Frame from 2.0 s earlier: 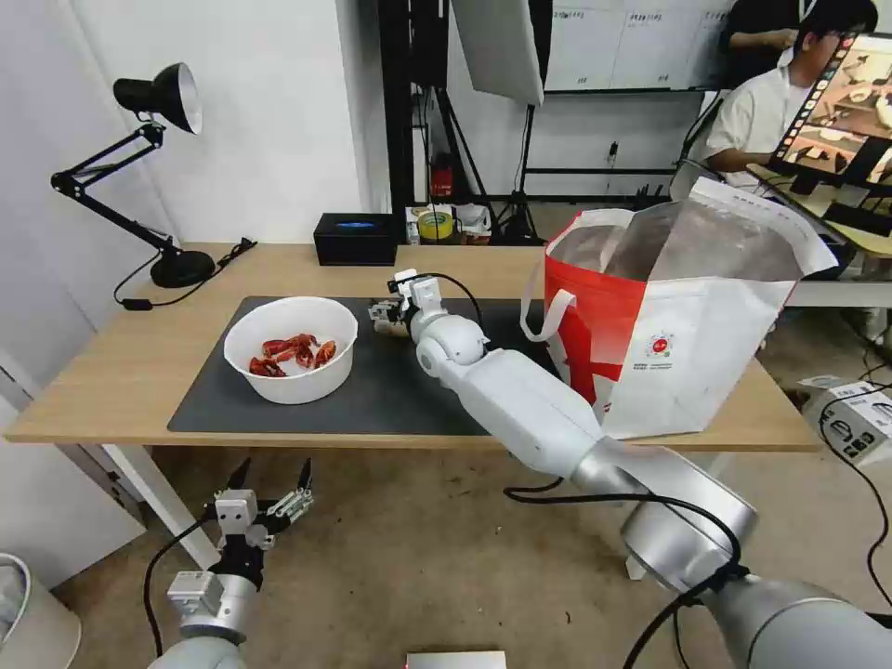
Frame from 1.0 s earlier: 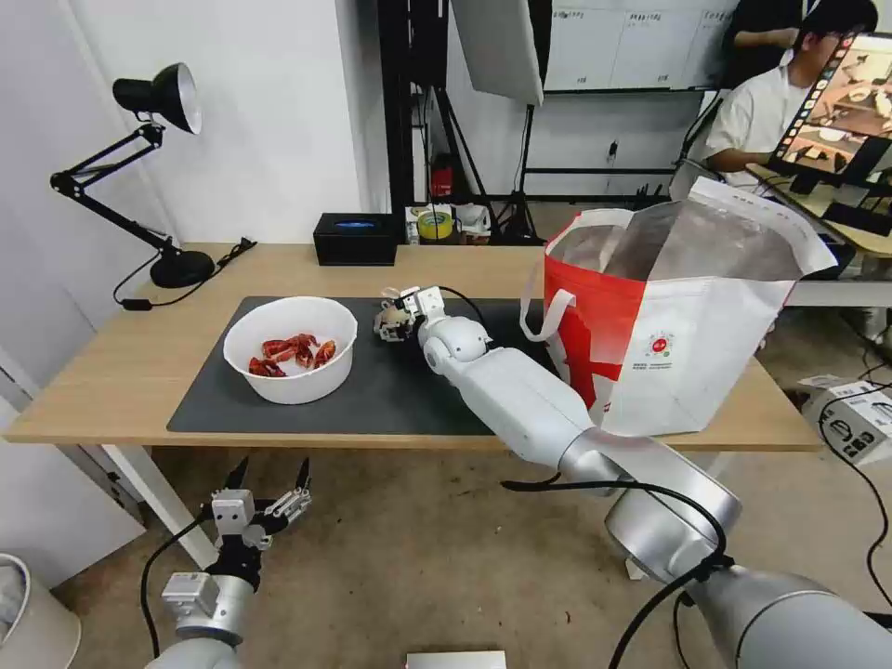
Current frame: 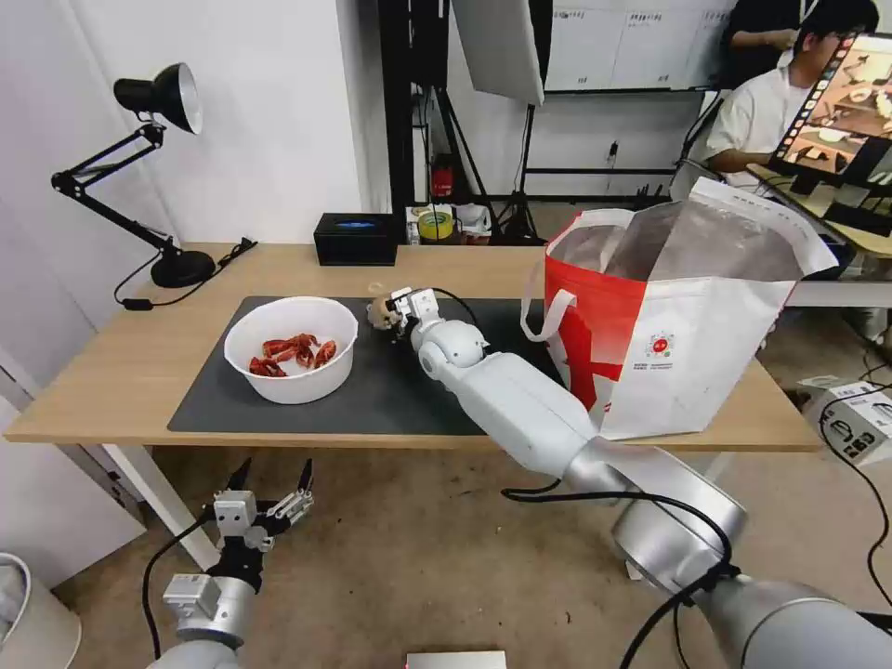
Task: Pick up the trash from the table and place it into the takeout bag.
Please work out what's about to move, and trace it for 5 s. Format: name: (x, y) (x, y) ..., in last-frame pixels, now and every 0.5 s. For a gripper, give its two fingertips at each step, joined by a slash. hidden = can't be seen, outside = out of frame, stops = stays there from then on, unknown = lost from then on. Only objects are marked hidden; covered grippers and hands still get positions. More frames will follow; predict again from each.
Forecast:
bun in clear plastic bag: (383, 311) (425, 270) (534, 212) (585, 220) (637, 227) hidden hidden hidden hidden hidden hidden
robot's left gripper: (248, 462)/(311, 461) (256, 466)/(319, 466) (263, 465)/(327, 465) (274, 464)/(337, 465) (274, 462)/(338, 462) (280, 458)/(343, 458) (271, 454)/(334, 454) stops
robot's right gripper: (397, 312)/(387, 316) (430, 273)/(426, 275) (533, 217)/(528, 218) (638, 209)/(633, 210) (656, 232)/(625, 236) (681, 228)/(612, 236) (622, 217)/(557, 228) (545, 313)/(487, 342) (586, 394)/(523, 409) (598, 425)/(534, 434) (598, 453)/(535, 458)

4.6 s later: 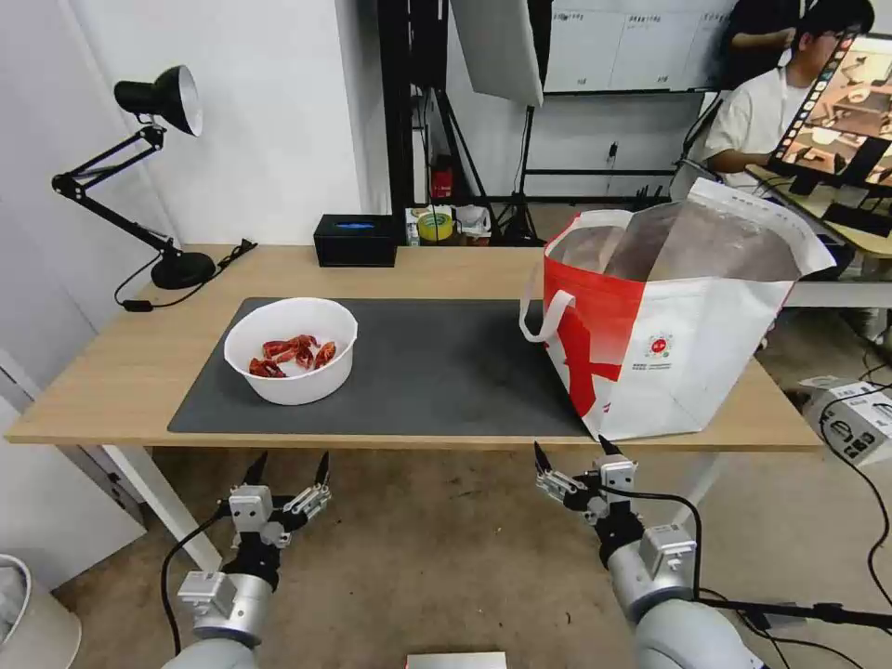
white plastic bowl with crayfish shells: (290, 350) (290, 350) (290, 350) (290, 350) (290, 350) (290, 350) (290, 350) (290, 350) (291, 351) (323, 320) (376, 269)
robot's left gripper: (267, 454)/(330, 453) (264, 456)/(328, 455) (249, 440)/(313, 437) (184, 348)/(248, 336) (195, 331)/(254, 320) (174, 363)/(232, 345) (200, 364)/(253, 344) (216, 367)/(259, 352) (235, 361)/(250, 356) (248, 348)/(248, 348) (301, 265)/(301, 265)
robot's right gripper: (599, 427)/(535, 436) (598, 456)/(535, 460) stops

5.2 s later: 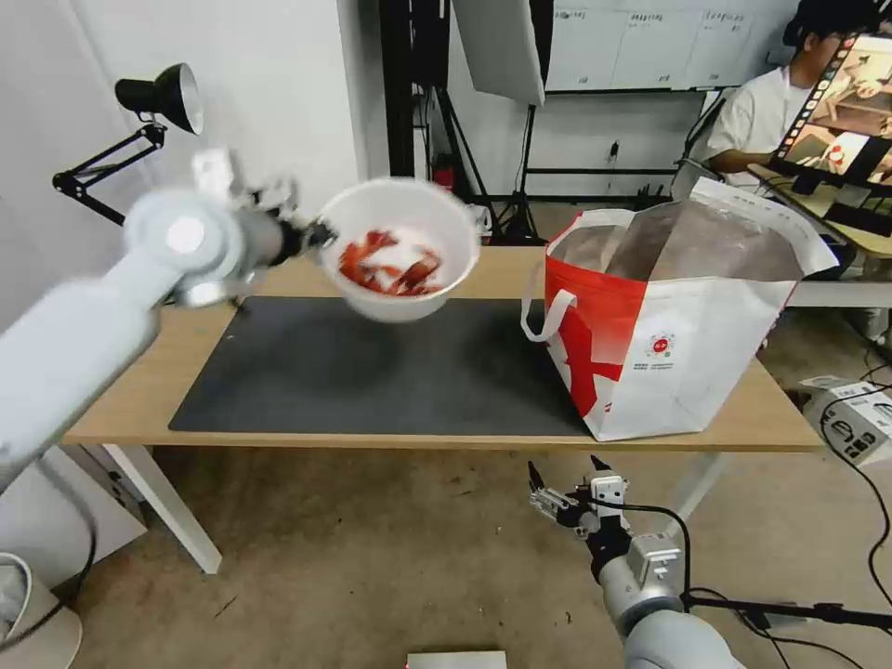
white plastic bowl with crayfish shells: (397, 248) (553, 166) (633, 178) (652, 219) (655, 262) (627, 297) stops
robot's left gripper: (343, 225)/(343, 225) (493, 137)/(494, 136) (556, 159)/(556, 159) (592, 180)/(592, 180) (603, 223)/(614, 226) (579, 216)/(628, 224) (469, 181)/(534, 185) (343, 234)/(398, 236) (262, 309)/(319, 310) (210, 395)/(272, 391) (202, 433)/(264, 426)

